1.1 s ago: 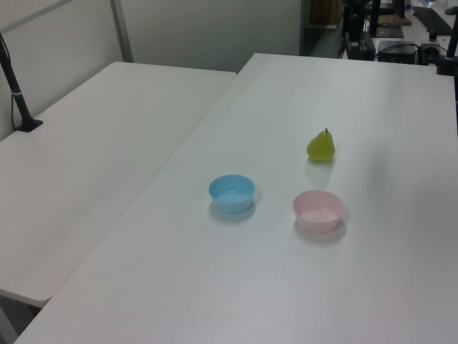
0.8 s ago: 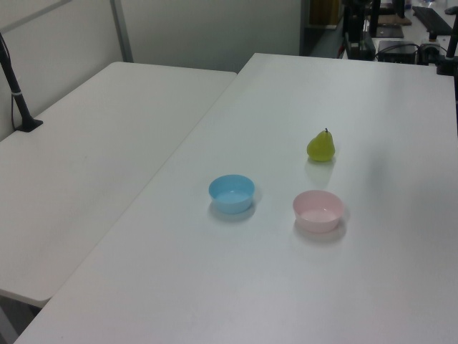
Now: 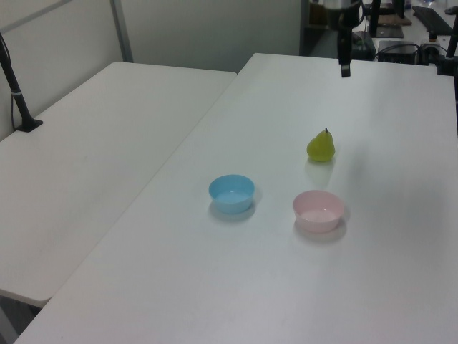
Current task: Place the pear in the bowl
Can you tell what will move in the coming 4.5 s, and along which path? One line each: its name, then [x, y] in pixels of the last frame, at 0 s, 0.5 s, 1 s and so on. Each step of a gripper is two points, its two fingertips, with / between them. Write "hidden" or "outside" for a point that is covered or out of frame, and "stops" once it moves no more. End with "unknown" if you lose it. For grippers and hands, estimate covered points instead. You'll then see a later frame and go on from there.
green pear: [321, 147] [321, 147] [321, 147] [321, 147] [321, 147] [321, 126] [318, 156] [320, 186] [322, 203] [323, 205]
gripper: [348, 62]/[346, 77] [336, 100]/[337, 115] [327, 121]/[329, 137] [326, 141]/[329, 157] [327, 144]/[330, 155] [326, 123]/[329, 134] [323, 150]/[327, 165] [328, 191]/[334, 208] [318, 181]/[325, 207] [312, 105]/[309, 125]

